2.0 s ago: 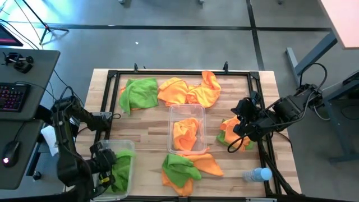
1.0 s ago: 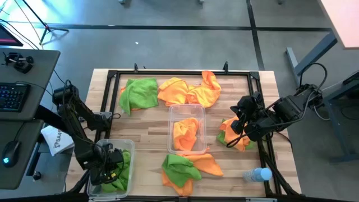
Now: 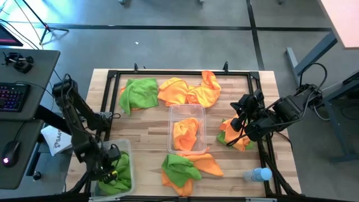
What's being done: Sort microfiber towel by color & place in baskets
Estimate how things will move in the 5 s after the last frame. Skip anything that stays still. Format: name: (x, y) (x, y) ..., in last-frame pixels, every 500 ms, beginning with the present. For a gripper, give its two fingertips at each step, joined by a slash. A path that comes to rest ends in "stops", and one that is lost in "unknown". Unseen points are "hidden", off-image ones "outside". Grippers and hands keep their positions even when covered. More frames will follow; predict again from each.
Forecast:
robot's left gripper: (111, 171)/(113, 174) (111, 168)/(111, 169) (120, 164)/(121, 166) (116, 163)/(118, 166) (115, 159)/(116, 161) (120, 157)/(122, 160) (112, 156)/(116, 159) (115, 142)/(118, 147) (132, 113)/(134, 118) (146, 107)/(147, 112) (151, 92)/(153, 97)
robot's right gripper: (231, 104)/(231, 104) (231, 104)/(231, 104) (231, 102)/(231, 102) (231, 99)/(231, 99) (231, 98)/(231, 98) (231, 98)/(231, 98) (231, 96)/(231, 96) (230, 96)/(230, 96) (230, 97)/(230, 97) (230, 100)/(230, 100) (221, 89)/(222, 89)

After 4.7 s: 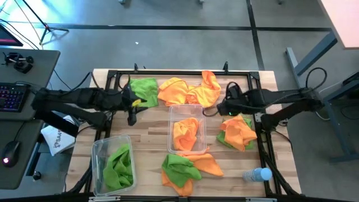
orange microfiber towel: (205, 91) (205, 91) (205, 91) (205, 91) (205, 91) (205, 88) (211, 70) (186, 102) (176, 117) (184, 126) (185, 132)
robot's left gripper: (147, 101)/(148, 106) (152, 88)/(154, 93) (154, 85)/(157, 89) (155, 85)/(157, 90) (155, 85)/(157, 90) (154, 86)/(156, 90) (150, 94)/(151, 99) (142, 99)/(143, 104) (139, 104)/(140, 109) stops
robot's right gripper: (228, 100)/(228, 100) (224, 84)/(224, 84) (220, 88)/(220, 88) (217, 89)/(221, 89) (211, 95)/(215, 94) (212, 89)/(213, 89) (207, 71)/(207, 71) (190, 95)/(190, 95) (185, 109)/(185, 109) (191, 115)/(191, 115) (181, 122)/(181, 122)

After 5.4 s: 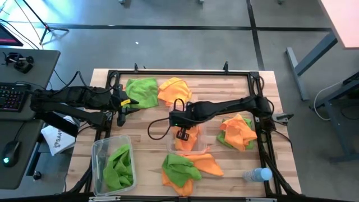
robot's left gripper: (139, 104)/(140, 109) (136, 102)/(136, 107) (136, 101)/(136, 106) (135, 101)/(136, 106) (135, 101)/(136, 106) (137, 100)/(139, 105) (139, 87)/(142, 91) (132, 82)/(137, 84) (127, 90)/(131, 91) (128, 91)/(130, 92) (129, 86)/(129, 86)
robot's right gripper: (183, 124)/(183, 124) (184, 130)/(184, 130) (183, 129)/(184, 127) (181, 126)/(184, 121) (193, 116)/(193, 115) (206, 106)/(206, 106) (213, 99)/(213, 99) stops

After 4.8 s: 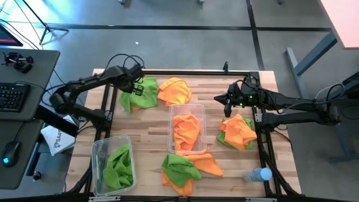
green microfiber towel: (140, 94) (138, 88) (130, 93) (135, 108) (141, 127) (135, 142) (125, 153) (116, 164) (110, 167) (115, 166) (118, 166)
robot's left gripper: (129, 89)/(129, 89) (128, 80)/(128, 80) (126, 78)/(126, 78) (127, 93)/(127, 93) (133, 114)/(133, 114) (125, 132)/(125, 132) (110, 146)/(110, 146) (77, 175)/(77, 175) (61, 174)/(61, 174) (92, 161)/(92, 161) (102, 162)/(102, 162)

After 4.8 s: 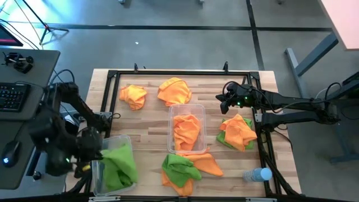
robot's left gripper: (103, 158)/(103, 158) (111, 162)/(111, 162) (117, 171)/(117, 171) (112, 171)/(112, 171) (111, 169)/(111, 169) (114, 172)/(114, 172) (113, 172)/(113, 174) (106, 170)/(106, 171) (104, 164)/(104, 164) (99, 172)/(99, 172) (94, 165)/(94, 165)

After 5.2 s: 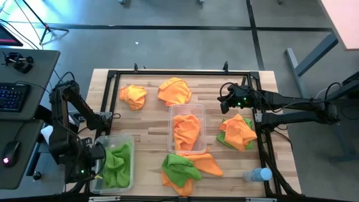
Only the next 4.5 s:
orange microfiber towel: (238, 132) (238, 132) (238, 132) (238, 132) (238, 132) (238, 132) (238, 132) (236, 132) (229, 120) (209, 99)
robot's left gripper: (94, 164)/(94, 164) (108, 154)/(108, 154) (126, 130)/(126, 130) (135, 112)/(135, 112) (152, 104)/(152, 104) (159, 97)/(159, 97) (162, 98)/(162, 98) (153, 97)/(153, 97) (146, 101)/(146, 101) (141, 103)/(141, 103)
robot's right gripper: (217, 99)/(217, 99) (217, 97)/(217, 97) (201, 87)/(201, 87) (208, 86)/(208, 85) (233, 105)/(236, 103) (238, 128)/(244, 126) (239, 136)/(245, 135) (239, 135)/(240, 135) (236, 119)/(236, 119) (214, 99)/(214, 99)

